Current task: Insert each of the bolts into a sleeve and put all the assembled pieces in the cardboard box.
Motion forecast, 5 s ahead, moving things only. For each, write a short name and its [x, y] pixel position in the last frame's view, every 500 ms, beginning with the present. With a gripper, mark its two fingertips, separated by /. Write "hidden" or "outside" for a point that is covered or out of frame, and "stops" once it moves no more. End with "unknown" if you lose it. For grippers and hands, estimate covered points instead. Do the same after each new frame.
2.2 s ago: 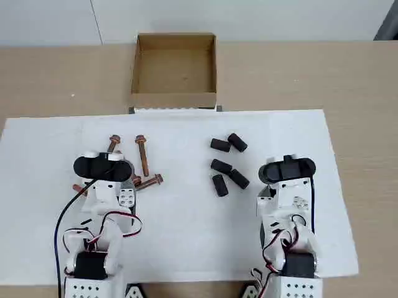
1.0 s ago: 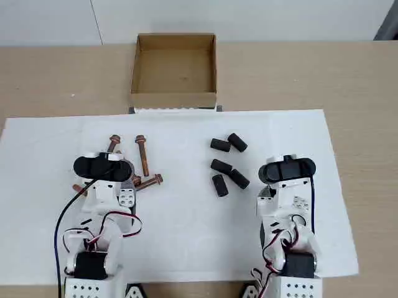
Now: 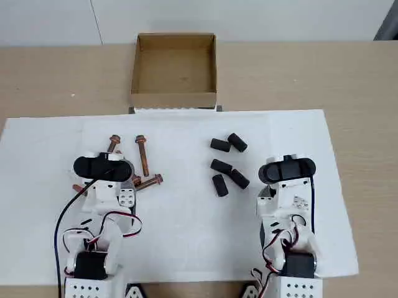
left gripper: [123, 161]/[126, 160] [123, 161]/[126, 160] [122, 160]/[126, 159] [110, 157]/[114, 157] [95, 155]/[100, 154] [88, 160]/[93, 159] [82, 165]/[86, 164] [77, 170]/[81, 169] [80, 174]/[85, 174] stops
right gripper: [269, 171]/[272, 171] [269, 171]/[272, 171] [269, 171]/[272, 171] [269, 171]/[272, 171] [269, 171]/[272, 171] [272, 171]/[276, 171] [275, 171]/[279, 170] [277, 169]/[281, 168] [273, 156]/[278, 155] [249, 144]/[260, 138] [237, 149]/[249, 139]

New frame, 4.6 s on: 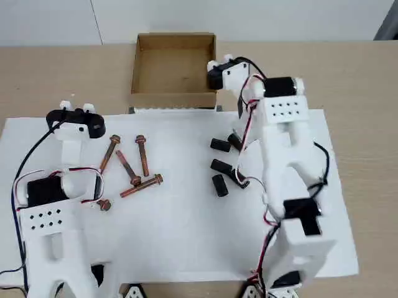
black sleeve: [238, 142] hidden hidden hidden hidden [292, 140] [303, 149] [311, 153] stops
left gripper: [81, 174]/[85, 174] [82, 176]/[86, 176] [82, 177]/[87, 177] [83, 178]/[87, 178] [80, 169]/[85, 169] [96, 151]/[106, 152] [121, 143]/[135, 144] [132, 142]/[147, 144] [134, 143]/[149, 145] [136, 147]/[150, 148] [139, 148]/[148, 149]
right gripper: [243, 143]/[255, 135] [236, 150]/[248, 140] [236, 150]/[247, 140] [236, 150]/[246, 140] [241, 144]/[250, 134] [270, 142]/[279, 133] [297, 151]/[308, 143] [305, 156]/[316, 147] stops

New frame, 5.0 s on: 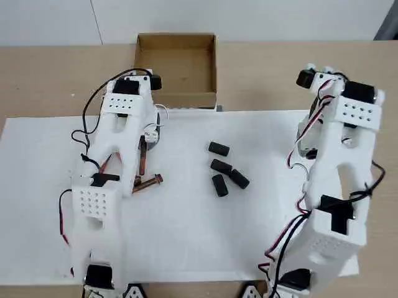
copper bolt: [143, 155] [143, 127] [155, 150] [152, 154] [149, 157] [155, 166] [167, 173] [173, 166] [176, 169] [178, 173] [181, 178]
black sleeve: [312, 152] hidden [310, 178] hidden hidden hidden hidden hidden hidden hidden hidden
left gripper: [139, 148]/[148, 149] [139, 119]/[149, 120] [153, 138]/[163, 140] [149, 145]/[160, 146] [145, 152]/[156, 152] [146, 158]/[157, 156] [155, 166]/[167, 162] [160, 160]/[174, 155] [162, 162]/[176, 158] [164, 165]/[177, 160] [167, 170]/[180, 166]
right gripper: [305, 155]/[317, 147] [307, 151]/[320, 147] [303, 181]/[317, 180] [281, 182]/[295, 180] [259, 183]/[273, 180] [229, 189]/[242, 183] [205, 197]/[216, 189] [198, 202]/[209, 193] [194, 201]/[205, 192] [190, 200]/[201, 191] [185, 197]/[197, 188]

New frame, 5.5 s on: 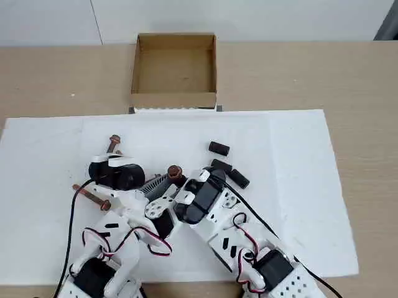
copper bolt: [185, 185] hidden hidden hidden hidden hidden hidden hidden hidden hidden [206, 79]
left gripper: [170, 176]/[183, 176] [162, 167]/[185, 168] [152, 161]/[177, 163] [140, 161]/[156, 162] [127, 161]/[135, 161] [123, 161]/[126, 160] stops
right gripper: [180, 192]/[192, 183] [182, 193]/[193, 184] [192, 191]/[203, 182] [214, 184]/[226, 178] [236, 178]/[248, 173] [236, 154]/[249, 150] [223, 120]/[235, 115] [209, 85]/[221, 80] [201, 75]/[214, 69] [198, 78]/[214, 71] [202, 77]/[219, 69]

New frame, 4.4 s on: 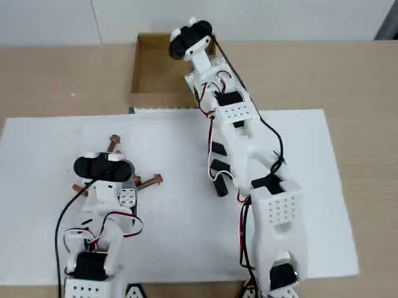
black sleeve: hidden [239, 179] [239, 179] [239, 179] [239, 179] [239, 179] [239, 179] [240, 179] [240, 178] hidden [305, 184]
right gripper: [197, 79]/[213, 71] [201, 77]/[218, 69] [209, 100]/[226, 92] [219, 139]/[236, 131] [227, 173]/[243, 164] [230, 180]/[245, 169] [233, 184]/[246, 171] [236, 185]/[245, 174] [239, 183]/[248, 173] [250, 182]/[262, 175] [280, 184]/[294, 183]

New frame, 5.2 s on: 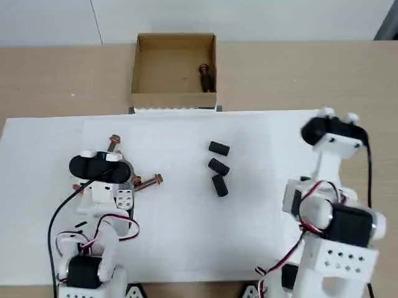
copper bolt: [109, 154] [109, 154] [109, 154] [109, 154] [109, 154] [109, 154] [108, 154] [107, 150] [116, 138] [116, 141] [111, 152]
black sleeve: [305, 184] [310, 179] [312, 177] [310, 179] [310, 177] [310, 175] [310, 175] [311, 174] [317, 172] [322, 181] hidden
left gripper: [119, 160]/[124, 160] [104, 157]/[111, 157] [100, 151]/[110, 153] [95, 145]/[107, 148] [96, 143]/[109, 148] [99, 144]/[112, 149] [101, 148]/[114, 153] [106, 144]/[114, 149] [115, 130]/[124, 134] [114, 129]/[124, 132] [108, 144]/[118, 147]
right gripper: [297, 186]/[312, 188] [302, 182]/[317, 184] [303, 180]/[318, 182] [302, 181]/[316, 184] [302, 180]/[316, 182] [302, 178]/[316, 180] [302, 178]/[316, 180] [303, 177]/[317, 179] [309, 175]/[324, 178] [312, 184]/[328, 187] [309, 179]/[325, 181]

